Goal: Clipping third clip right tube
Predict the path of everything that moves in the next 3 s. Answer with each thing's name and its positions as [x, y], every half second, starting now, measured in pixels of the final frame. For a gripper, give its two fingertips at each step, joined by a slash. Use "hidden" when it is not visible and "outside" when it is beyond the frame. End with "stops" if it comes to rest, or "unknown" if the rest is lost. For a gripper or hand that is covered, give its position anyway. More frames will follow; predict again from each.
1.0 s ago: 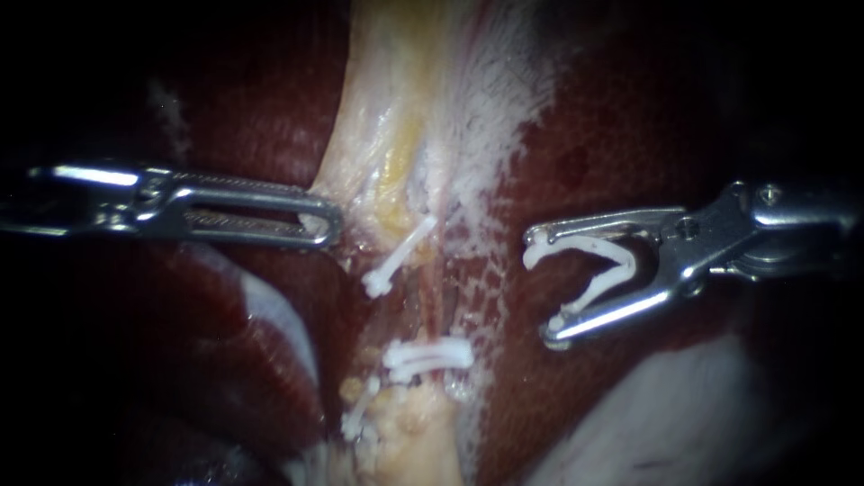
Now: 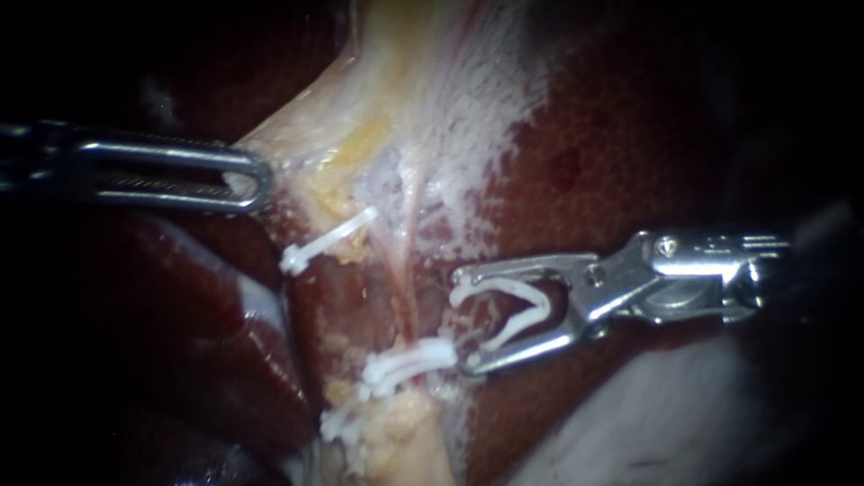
white surgical clip: [504, 313] [481, 315] [459, 316] [436, 322] [412, 335] [406, 335] [403, 333]
left gripper: [269, 188]/[263, 174] [267, 197]/[262, 183] [266, 206]/[260, 193] [265, 212]/[260, 199] stops
right gripper: [455, 277]/[463, 367] [436, 278]/[440, 368] [418, 280]/[417, 369] [396, 289]/[397, 376] [369, 308]/[379, 392] [360, 320]/[368, 379] [357, 331]/[360, 358]

